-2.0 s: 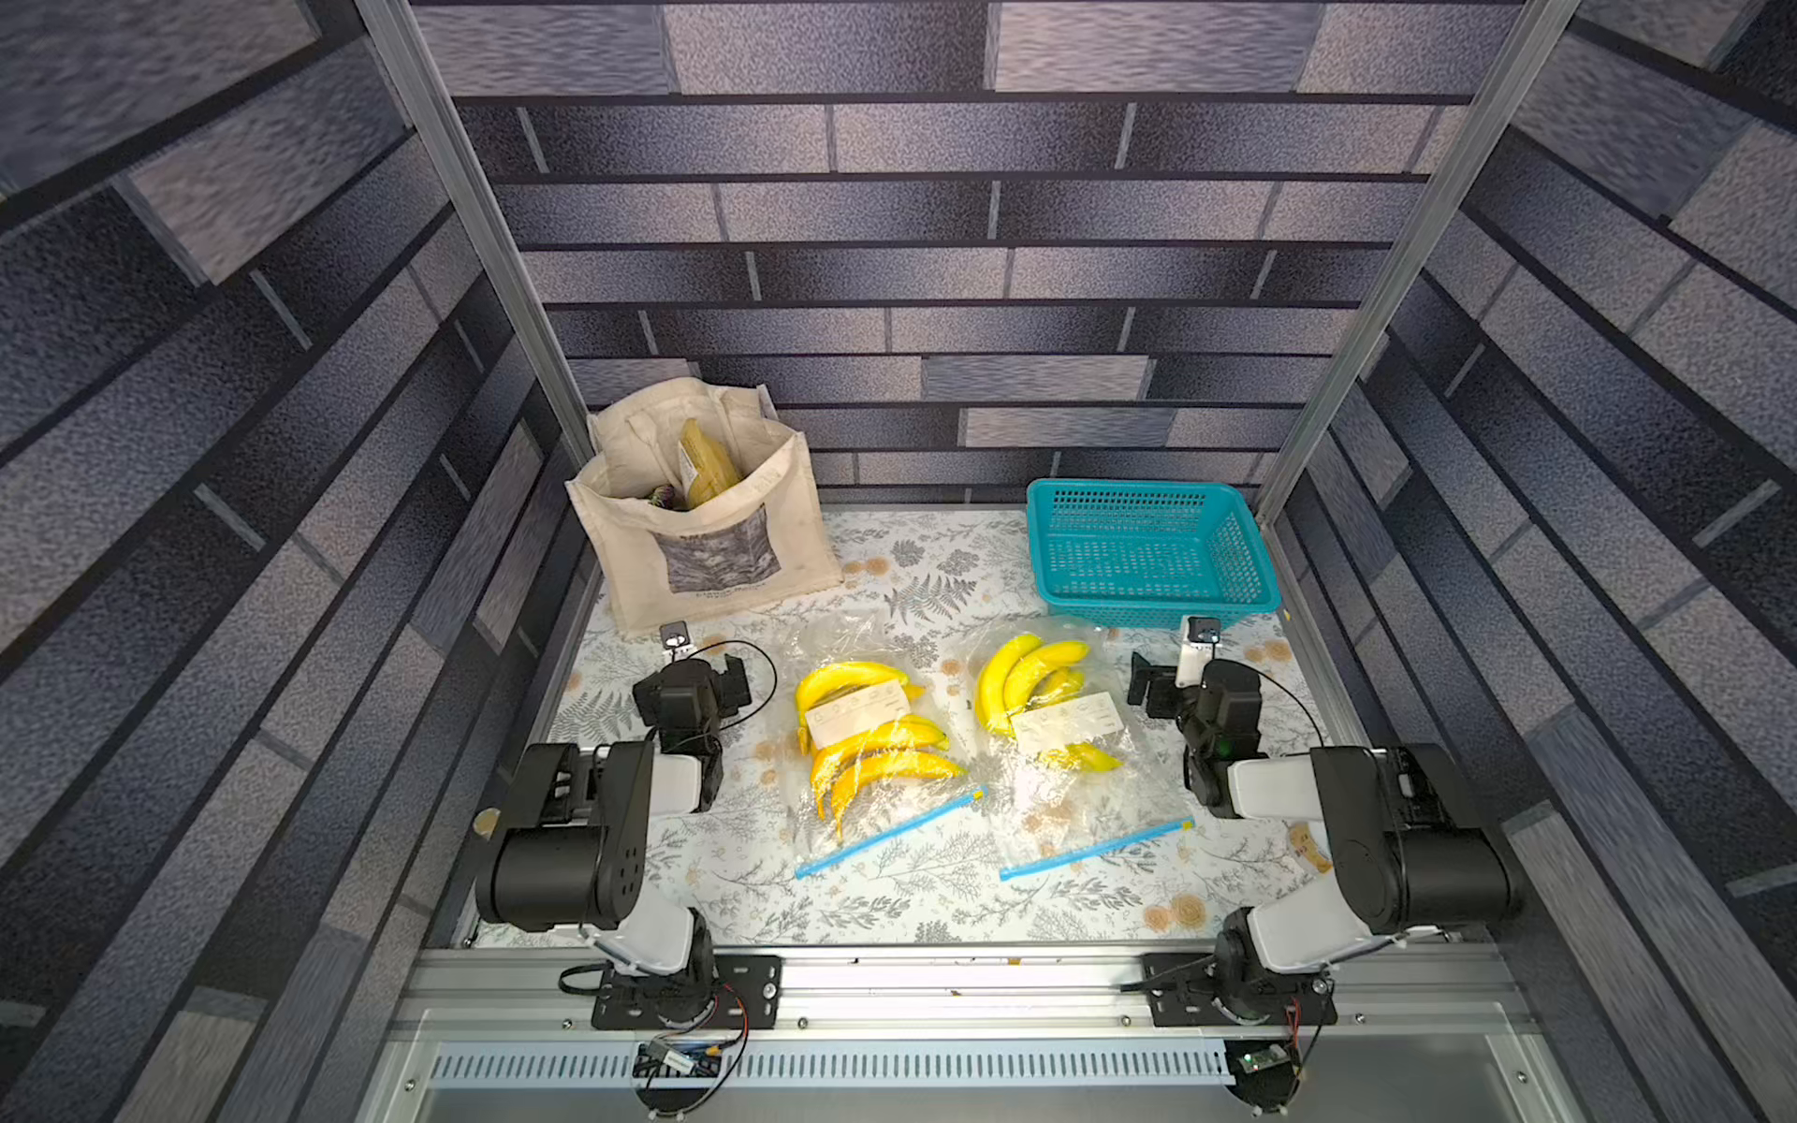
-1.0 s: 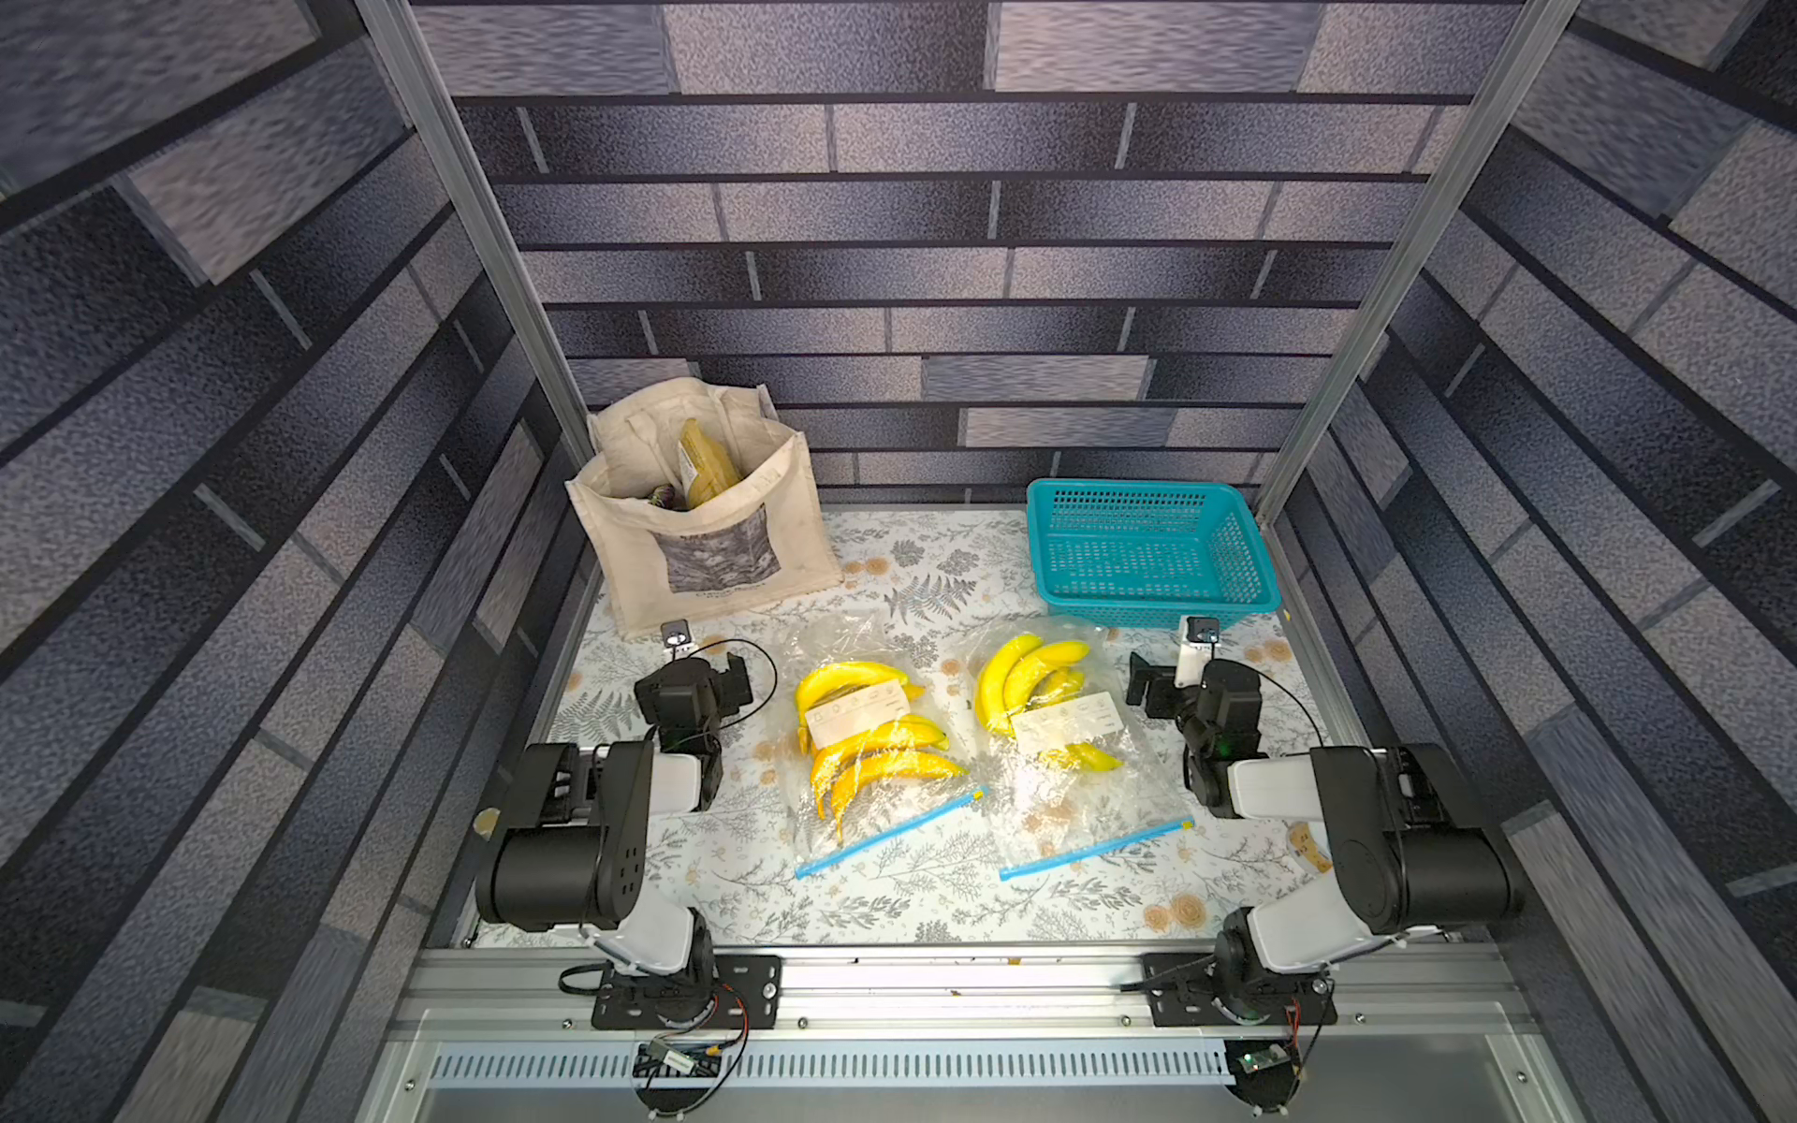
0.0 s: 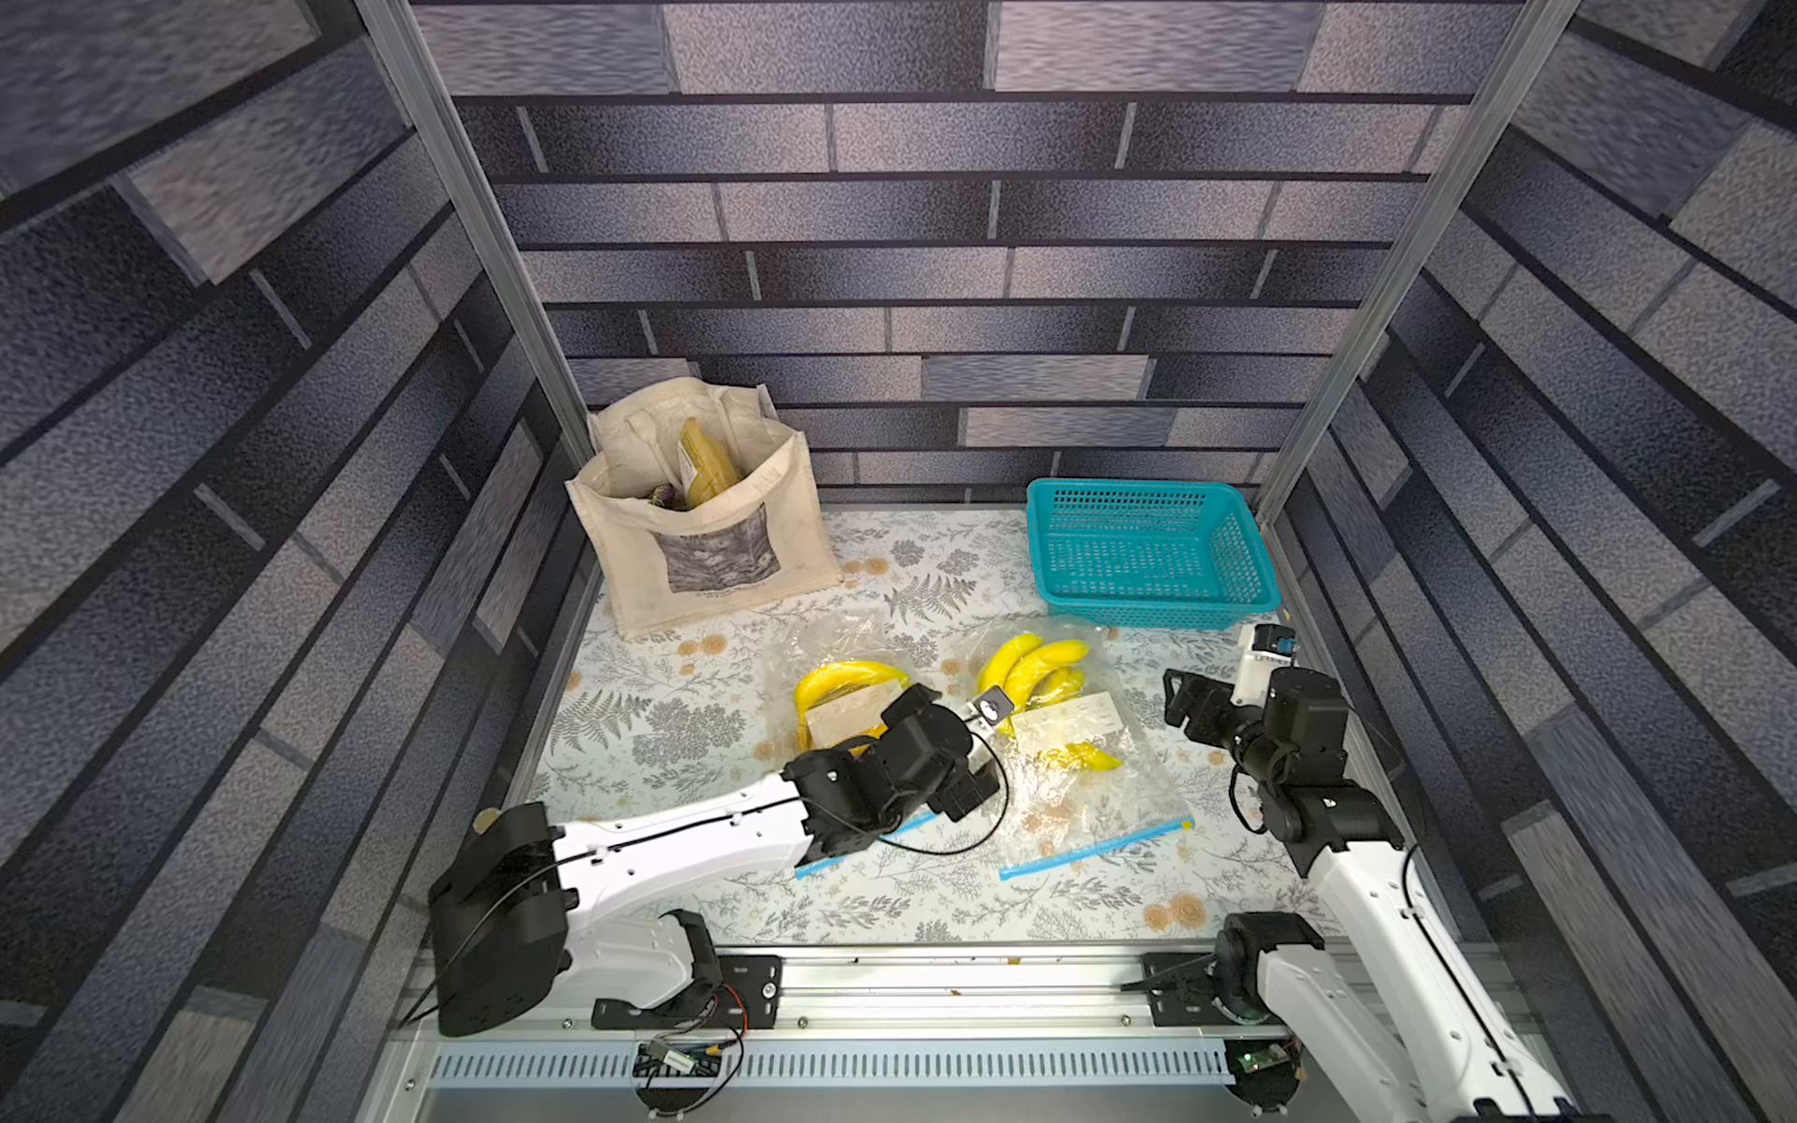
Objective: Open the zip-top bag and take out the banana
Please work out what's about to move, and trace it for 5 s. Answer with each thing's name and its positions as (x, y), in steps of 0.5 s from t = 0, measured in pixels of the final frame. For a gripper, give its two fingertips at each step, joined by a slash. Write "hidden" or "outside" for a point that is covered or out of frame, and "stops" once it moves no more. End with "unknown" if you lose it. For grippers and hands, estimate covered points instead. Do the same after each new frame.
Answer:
robot's left gripper: (934, 693)/(985, 756) (1020, 798)/(1051, 872) (1014, 817)/(1039, 873) (1012, 818)/(1029, 847) (1019, 824)/(1019, 825) (1006, 787)/(1033, 818) (955, 781)/(996, 827) (948, 805)/(989, 851) (1037, 804)/(1072, 862) (1068, 808)/(1096, 868) (1068, 796)/(1081, 818)
robot's right gripper: (1168, 673)/(1225, 687) (1152, 714)/(1205, 738) (1147, 707)/(1199, 731) (1147, 707)/(1200, 732) (1147, 707)/(1200, 732) (1151, 739)/(1203, 766) (1122, 785)/(1171, 804) (1128, 790)/(1135, 792) (1123, 791)/(1123, 792) stops

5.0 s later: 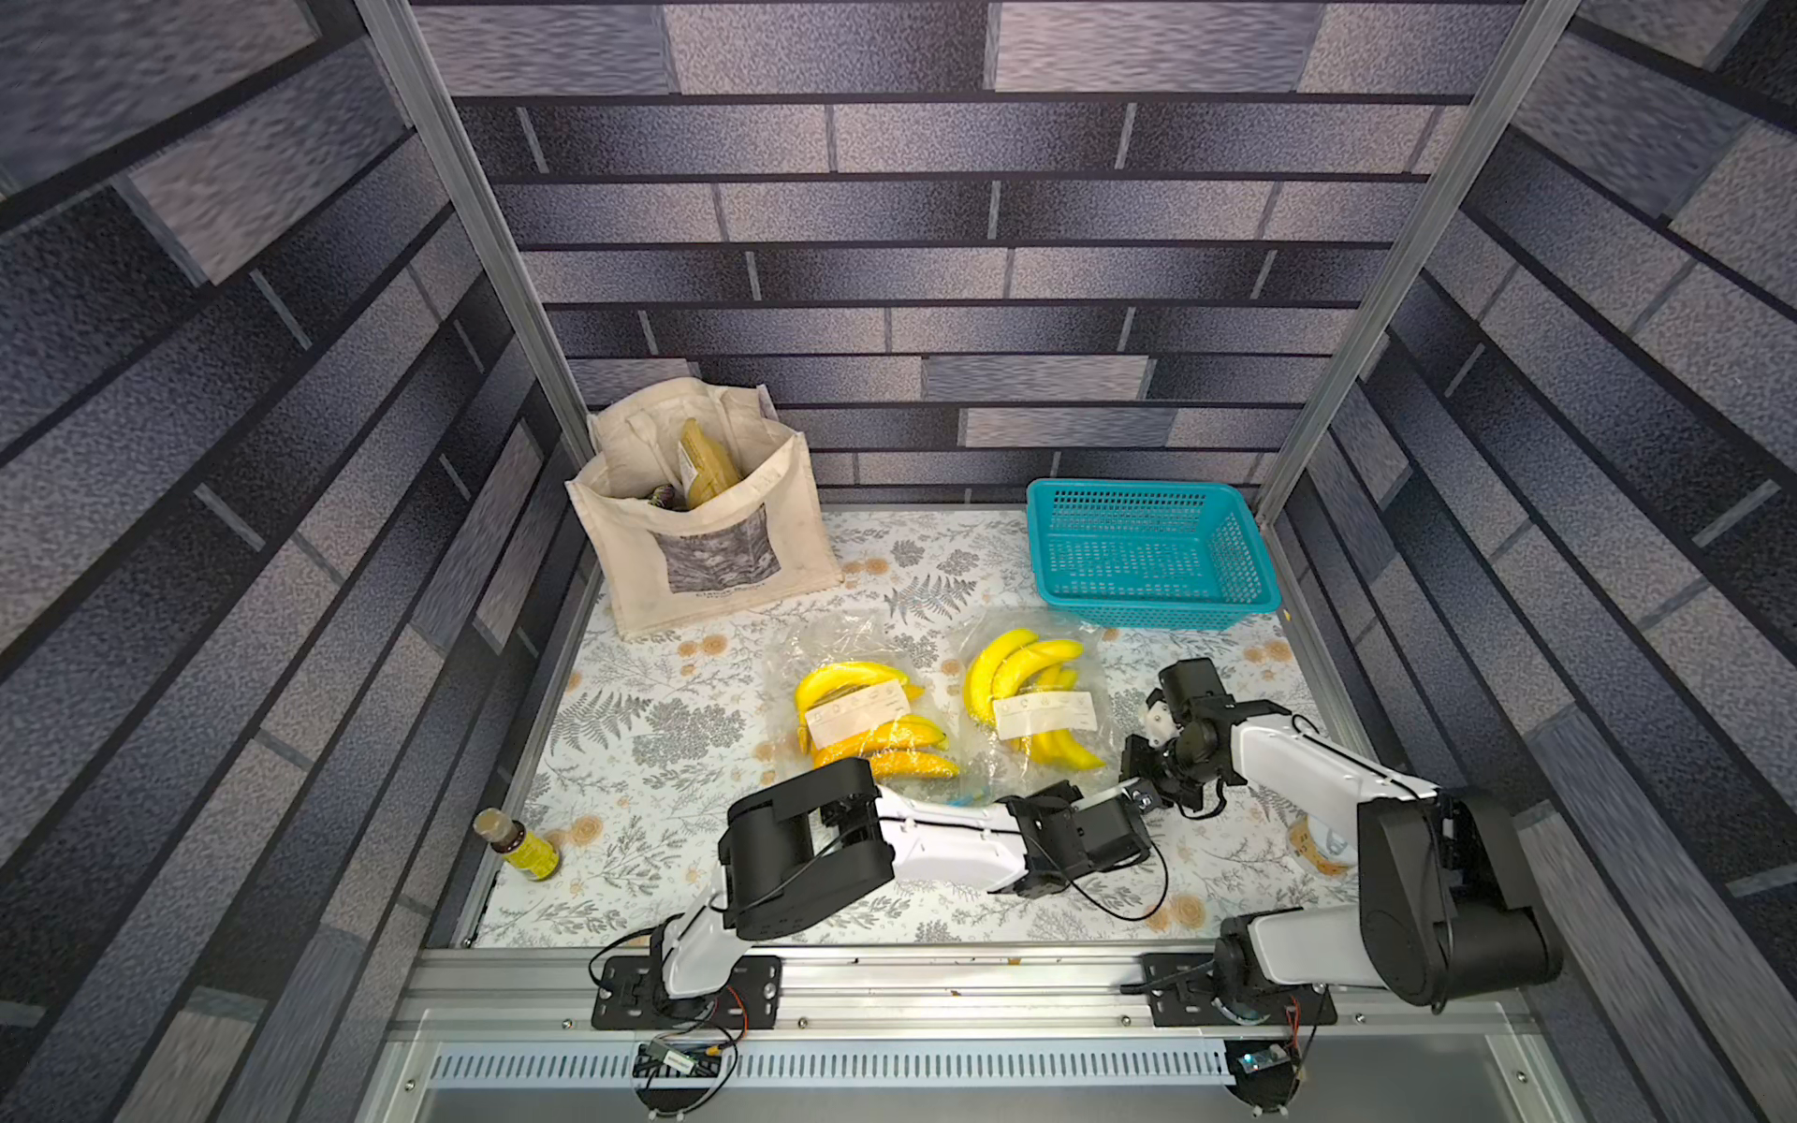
clear zip-top bag of bananas: (1045, 724) (1039, 702) (1025, 691) stops
robot's left gripper: (1068, 796)/(1081, 818) (1056, 760)/(1057, 761) (1016, 753)/(1017, 754) (1011, 738)/(1013, 739) (1013, 720)/(1015, 721) (1006, 713)/(1008, 715) (1009, 713)/(1013, 716) (1006, 712)/(1009, 714) (1006, 708)/(1009, 711) (996, 694)/(1026, 718) (1045, 676)/(1065, 711)
robot's right gripper: (1119, 794)/(1120, 794) (1111, 717)/(1166, 733) (1117, 717)/(1162, 715) (1093, 734)/(1123, 725) (1089, 732)/(1111, 722) (1082, 732)/(1099, 722) (1081, 726)/(1095, 716) (1076, 718)/(1085, 712) (1076, 712)/(1078, 711) stops

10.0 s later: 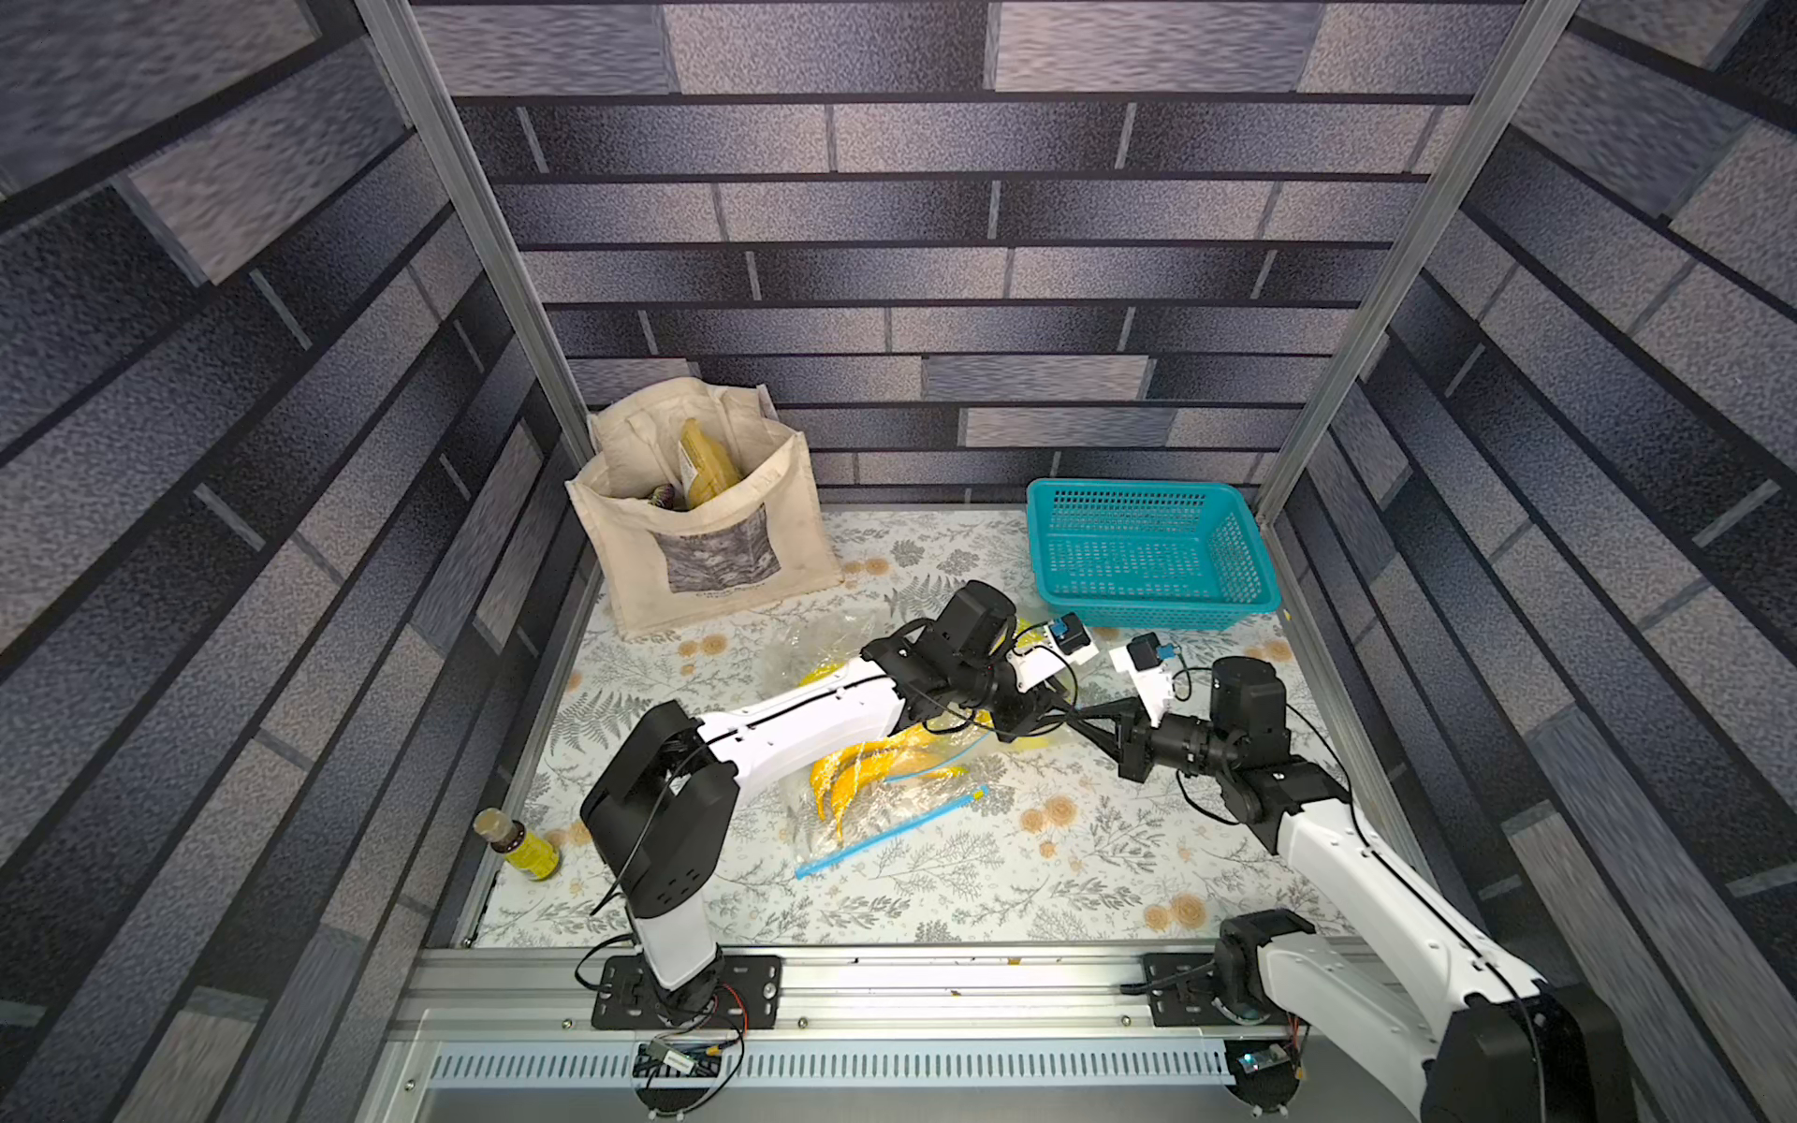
robot's left gripper: (1067, 697)/(1075, 715) (1070, 704)/(1072, 710) (1071, 703)/(1073, 708) (1067, 707)/(1069, 713) (1054, 712)/(1057, 718) (1019, 741)/(1022, 746) (969, 766)/(972, 771) (939, 784)/(943, 789) (928, 758)/(956, 787) (1038, 652)/(1066, 685) (1046, 676)/(1070, 708)
robot's right gripper: (1066, 719)/(1066, 719) (1067, 718)/(1067, 718) (1071, 716)/(1071, 716) (1072, 715)/(1072, 715) (1071, 716)/(1071, 716) (1080, 714)/(1080, 714) (1094, 711)/(1094, 711) (1116, 701)/(1116, 701) stops

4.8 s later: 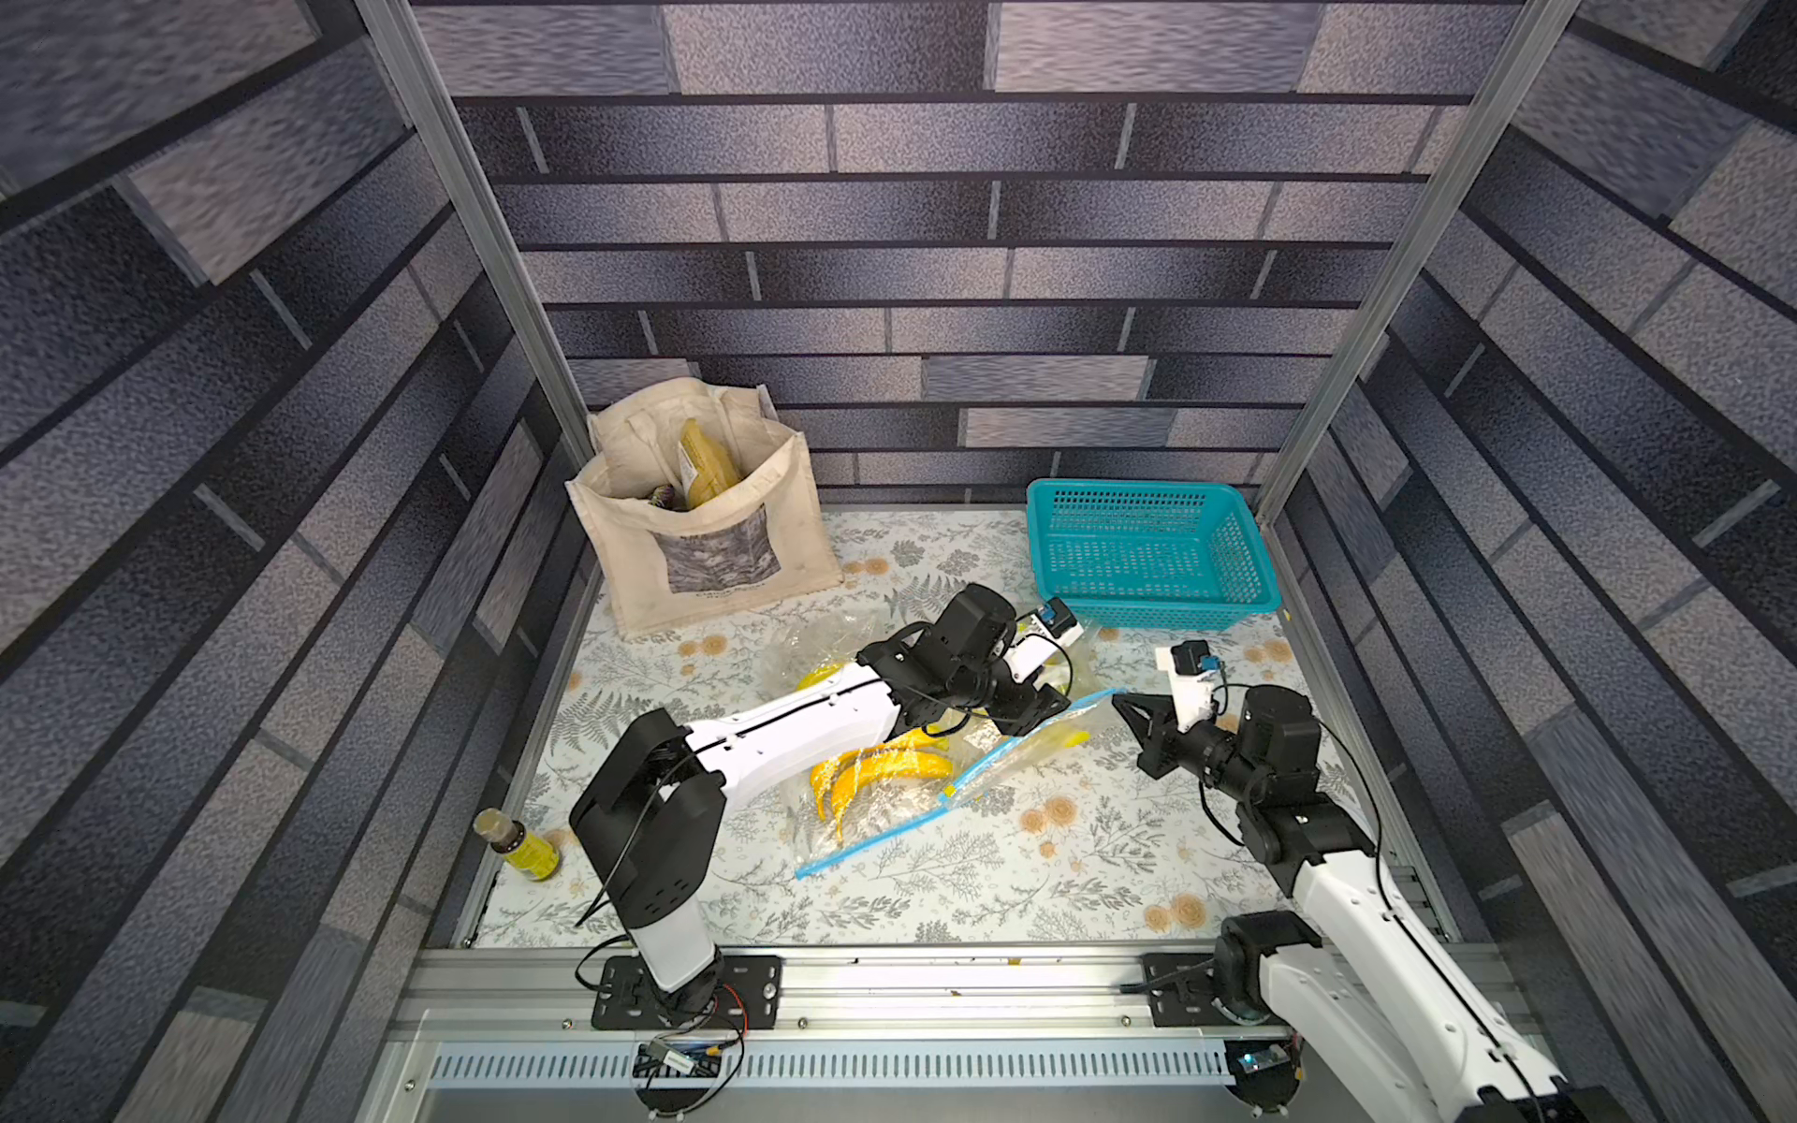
robot's left gripper: (1043, 673)/(1068, 706) (1056, 681)/(1076, 708) (1062, 678)/(1078, 699) (1059, 692)/(1074, 713) (1051, 713)/(1059, 725) (1062, 725)/(1062, 725) (1104, 724)/(1104, 725) (1102, 728)/(1103, 729) (1102, 727)/(1103, 728) (1072, 696)/(1073, 697) (1083, 698)/(1084, 699)
robot's right gripper: (1113, 698)/(1114, 698) (1113, 698)/(1114, 698) (1113, 698)/(1113, 698) (1113, 698)/(1113, 698) (1115, 697)/(1115, 697) (1129, 695)/(1170, 698) (1120, 721)/(1151, 736) (1117, 722)/(1138, 736) (1121, 725)/(1127, 729) (1135, 767)/(1136, 768) (1134, 775)/(1142, 779)

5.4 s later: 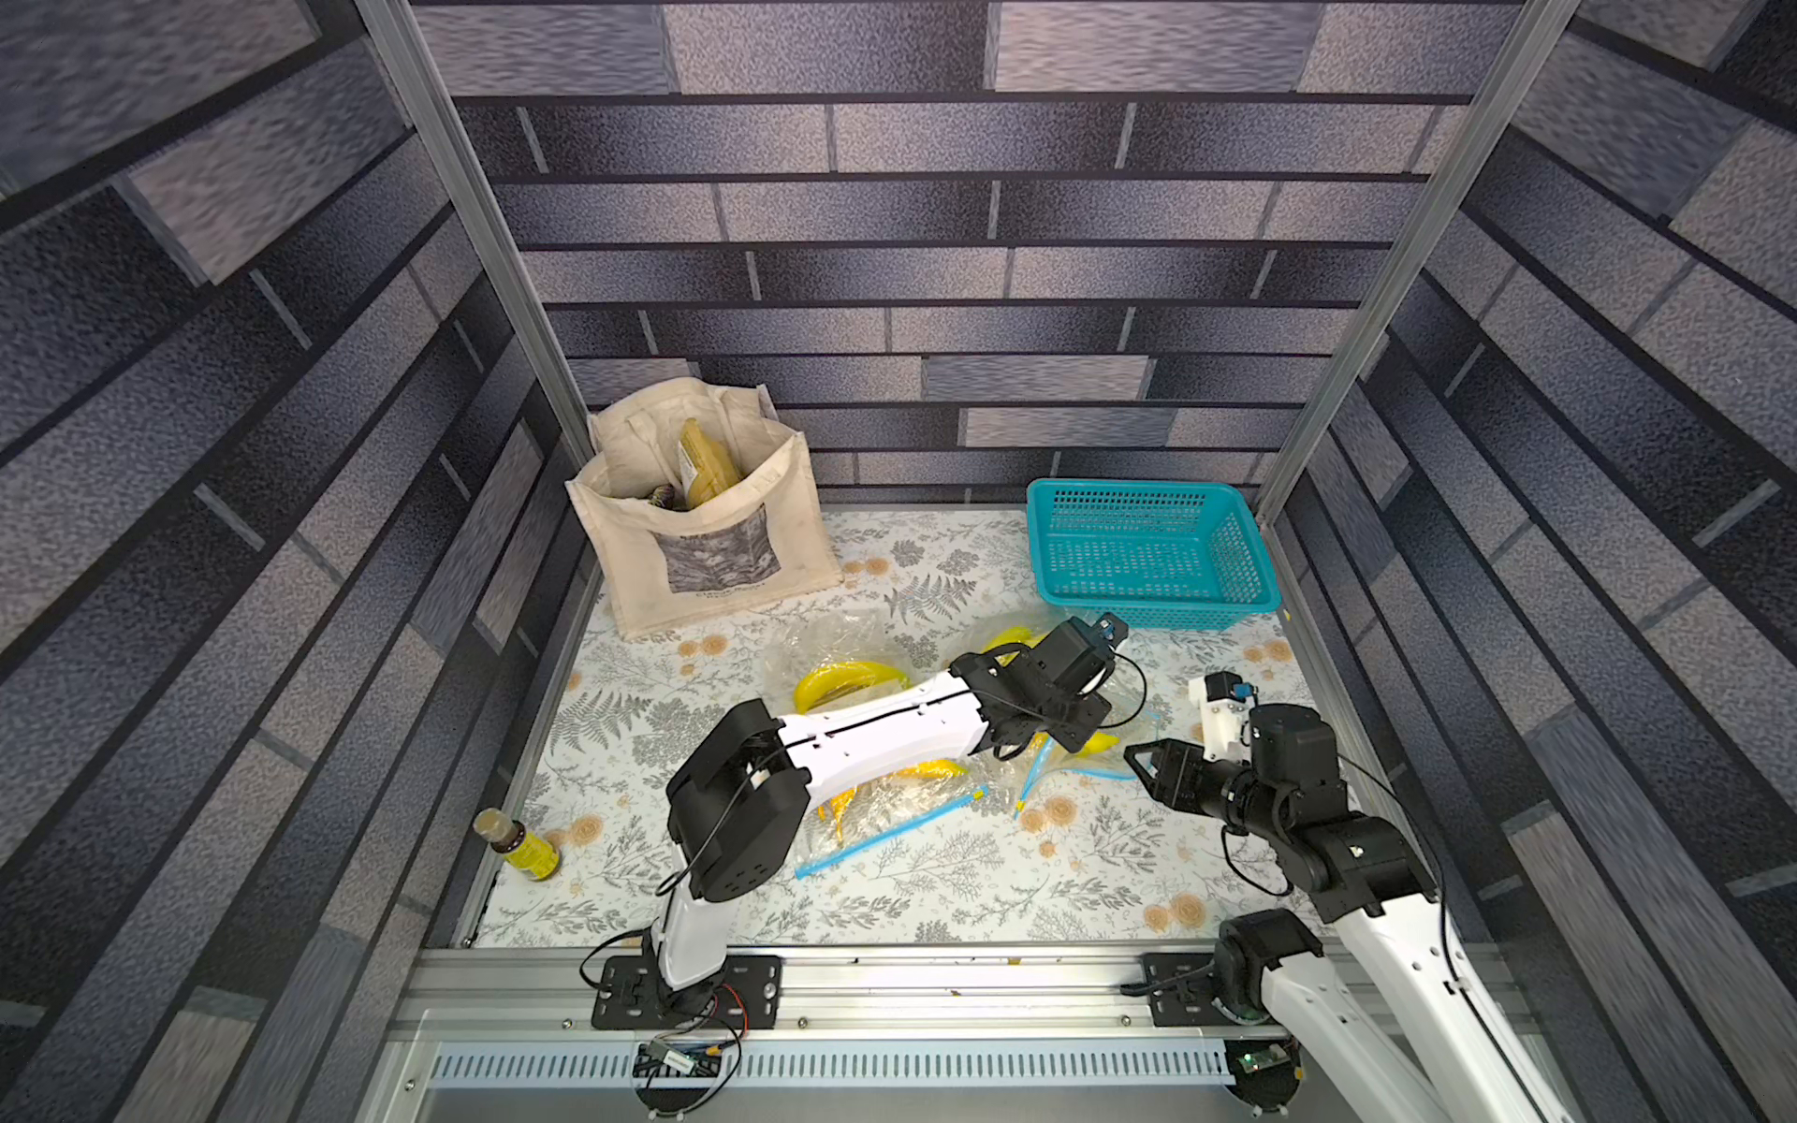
robot's left gripper: (1083, 699)/(1084, 699) (1080, 706)/(1080, 707) (1072, 703)/(1073, 703) (1062, 706)/(1073, 712) (1042, 731)/(1080, 754) (1007, 776)/(1045, 804) (1002, 773)/(1032, 794) (1008, 786)/(1031, 803) (1015, 784)/(1016, 784) (1021, 756)/(1022, 757) (1019, 755)/(1020, 755)
robot's right gripper: (1125, 753)/(1149, 758) (1078, 759)/(1102, 755) (1085, 762)/(1108, 759) (1081, 782)/(1102, 782) (1072, 767)/(1092, 770) (1073, 751)/(1092, 754) (1074, 744)/(1093, 748) (1075, 746)/(1094, 749) (1069, 747)/(1111, 743) (1083, 758)/(1123, 749) (1071, 754)/(1117, 735)

